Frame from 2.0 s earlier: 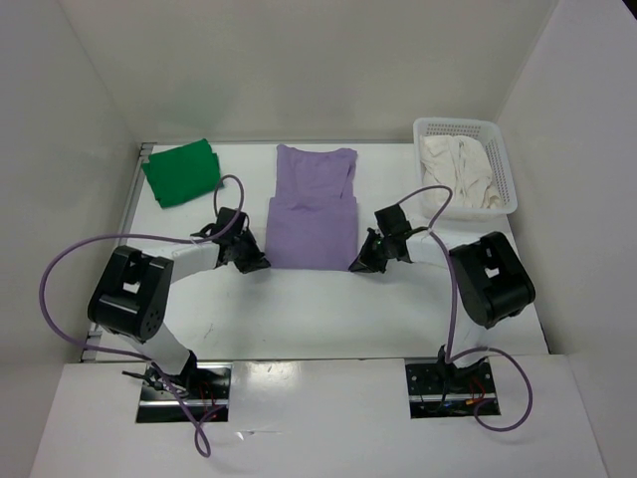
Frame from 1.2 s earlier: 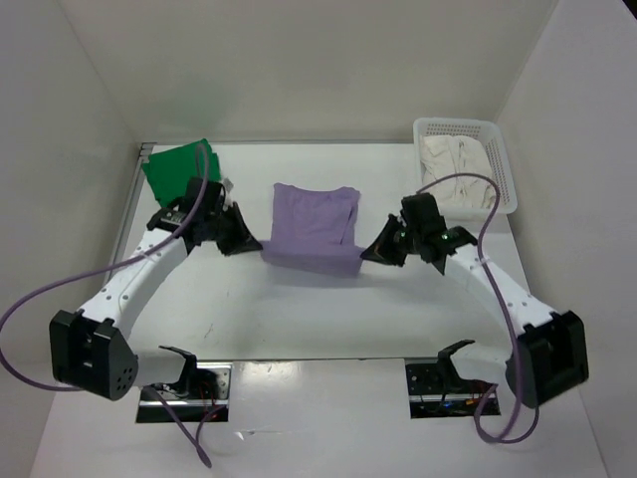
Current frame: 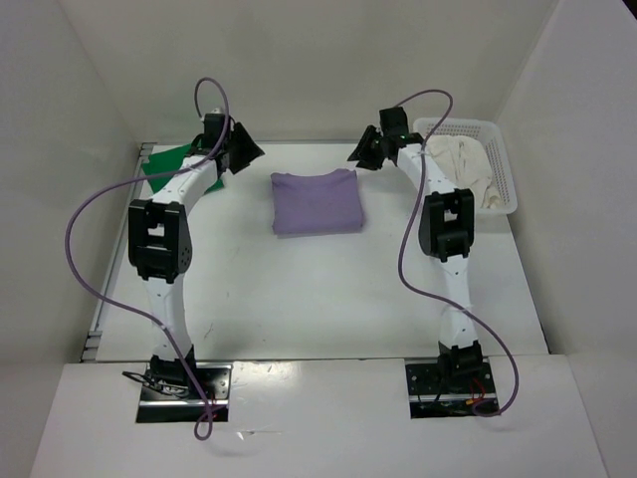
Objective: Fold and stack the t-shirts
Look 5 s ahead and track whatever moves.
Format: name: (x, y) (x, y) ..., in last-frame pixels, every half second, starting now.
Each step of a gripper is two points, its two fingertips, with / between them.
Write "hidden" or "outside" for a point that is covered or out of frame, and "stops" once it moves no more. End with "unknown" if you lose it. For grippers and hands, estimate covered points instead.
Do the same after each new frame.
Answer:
purple t-shirt: (317, 203) (317, 203) (317, 204) (316, 206) (316, 207) (316, 207) (316, 207) (311, 200) (291, 166) (249, 132) (215, 151)
robot's left gripper: (250, 163)/(264, 153) (307, 200)/(317, 194) (294, 222)/(304, 215) (302, 167)/(310, 160) (282, 186)/(289, 179) (266, 180)/(280, 169) (256, 222)/(275, 211) (277, 207)/(291, 200) (307, 185)/(308, 185) (191, 126)/(199, 120) (161, 202)/(175, 178)
robot's right gripper: (349, 161)/(356, 165) (328, 172)/(328, 172) (321, 179)/(321, 179) (334, 168)/(334, 168) (346, 224)/(346, 224) (345, 211)/(351, 214) (355, 200)/(369, 209) (361, 214)/(376, 223) (360, 215)/(375, 224) (358, 218)/(372, 226) (356, 221)/(370, 228)

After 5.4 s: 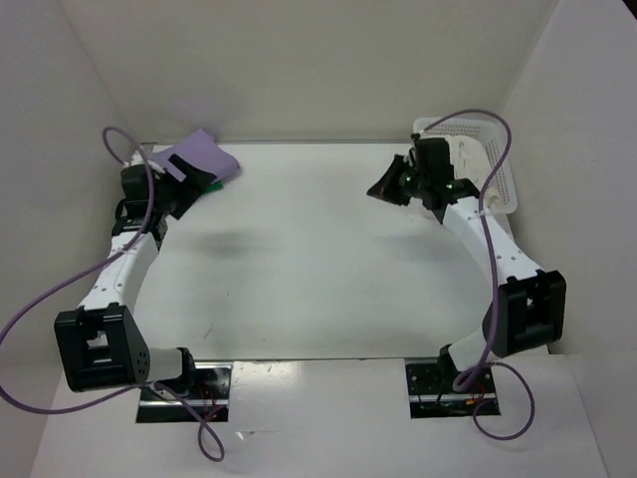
white t-shirt: (459, 172) (459, 172) (459, 172) (459, 172) (457, 170) (454, 173) (452, 174) (452, 174) (452, 174) (450, 175) (403, 158)
robot's left gripper: (194, 196)/(212, 176) (243, 226)/(265, 216) (249, 235)/(270, 225) (249, 236)/(270, 226) (250, 221)/(271, 211) (248, 212)/(268, 200) (238, 217)/(257, 202) (239, 232)/(258, 218) (241, 233)/(260, 218) (241, 226)/(260, 212) (232, 216)/(251, 200)
robot's right gripper: (370, 192)/(370, 192) (457, 146)/(466, 155) (450, 154)/(460, 165) (439, 174)/(439, 174) (455, 128)/(455, 128) (386, 49)/(386, 49) (408, 120)/(411, 121) (439, 177)/(451, 189) (433, 194)/(435, 196) (445, 121)/(445, 121) (400, 34)/(400, 34)

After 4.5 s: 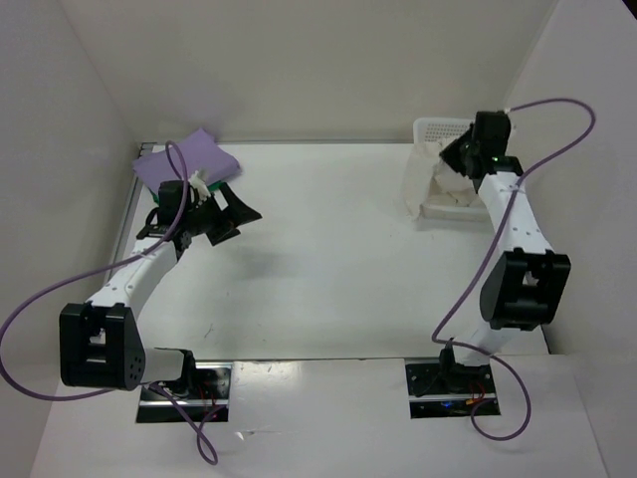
white t-shirt: (450, 175) (401, 158) (303, 241) (301, 267) (301, 267) (301, 267) (301, 267) (300, 264) (300, 259) (301, 258) (301, 247)
robot's left gripper: (241, 230)/(260, 216) (237, 218)/(255, 202) (221, 216)/(239, 198) (241, 210)/(265, 202) (292, 272)/(312, 278) (284, 272)/(296, 275) (293, 273)/(297, 274) (273, 226)/(273, 226) (219, 170)/(241, 168) (225, 271)/(248, 265) (251, 278)/(251, 278)
robot's right gripper: (441, 154)/(441, 154) (406, 38)/(406, 38) (334, 82)/(334, 82) (337, 159)/(347, 166) (363, 216)/(363, 216) (369, 222)/(369, 222) (364, 229)/(371, 233) (361, 243)/(373, 250) (352, 253)/(369, 262) (356, 272)/(371, 280) (367, 269)/(367, 269)

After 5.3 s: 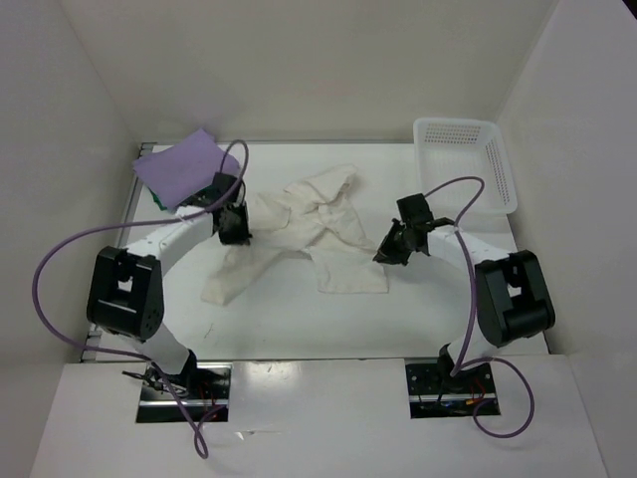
white t-shirt: (301, 235) (306, 239) (311, 243) (315, 246) (315, 246) (315, 245) (314, 230) (313, 181) (311, 165) (308, 152) (304, 162)
robot's left gripper: (246, 243)/(246, 243) (238, 182)/(238, 182) (218, 202)/(241, 195) (248, 238)/(267, 235) (234, 237)/(255, 236) (251, 241)/(253, 241) (243, 183)/(243, 183) (204, 89)/(204, 89) (218, 123)/(218, 123) (195, 80)/(195, 80) (211, 150)/(214, 146)
robot's right gripper: (376, 259)/(376, 259) (389, 211)/(389, 211) (394, 217)/(394, 217) (393, 242)/(393, 242) (393, 242)/(393, 242) (393, 241)/(393, 241) (397, 208)/(397, 208) (445, 87)/(445, 87) (380, 54)/(380, 54) (404, 25)/(404, 25) (389, 218)/(389, 218)

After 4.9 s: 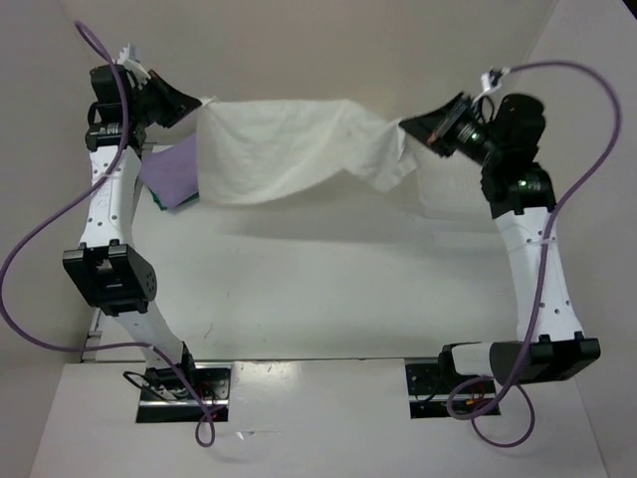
white t-shirt: (304, 153) (308, 215) (309, 217) (309, 217) (309, 217) (309, 217) (309, 217) (309, 217) (311, 217) stops
robot's left gripper: (199, 101)/(199, 101) (202, 210)/(223, 194) (211, 244)/(212, 244) (213, 279)/(213, 279) (179, 290)/(185, 275) (189, 280)/(192, 270) (189, 287)/(194, 275) (195, 280)/(196, 278) (181, 236)/(181, 236) (189, 232)/(189, 232) (208, 229)/(208, 229)
robot's right gripper: (401, 120)/(401, 120) (391, 267)/(391, 267) (391, 270)/(391, 270) (389, 261)/(389, 261) (387, 265)/(387, 265) (386, 267)/(386, 267) (388, 265)/(388, 265) (388, 264)/(388, 264) (391, 274)/(392, 275) (376, 293)/(390, 308) (389, 307)/(396, 320)

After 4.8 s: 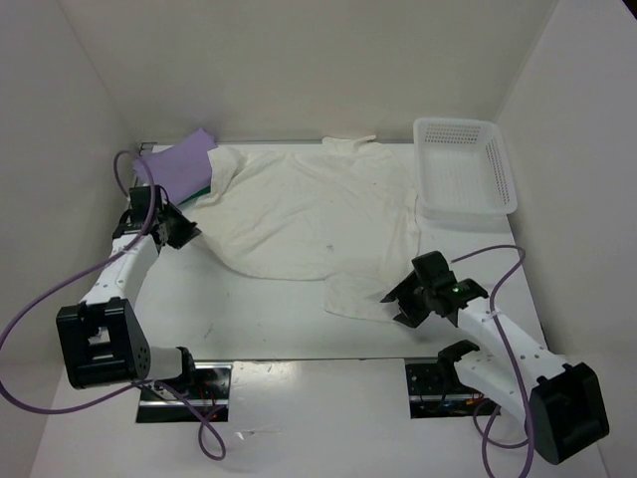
white t-shirt: (315, 219) (315, 220) (316, 220) (316, 219) (324, 181) (322, 143) (297, 122) (273, 100) (308, 145) (304, 196) (308, 218)
robot's left gripper: (199, 231)/(199, 231) (217, 228)/(217, 228) (231, 229)/(231, 229) (229, 227)/(229, 227) (171, 140)/(171, 140) (145, 86)/(145, 86) (171, 127)/(171, 127) (123, 56)/(123, 56) (166, 149)/(166, 149) (184, 239)/(184, 239) (183, 250)/(183, 250)
robot's right gripper: (383, 302)/(394, 316) (389, 312)/(395, 324) (388, 311)/(393, 320) (395, 298)/(395, 298) (435, 120)/(435, 120) (572, 57)/(572, 57) (384, 56)/(384, 56) (419, 11)/(419, 11) (413, 128)/(413, 128) (407, 258)/(407, 258) (411, 284)/(411, 284)

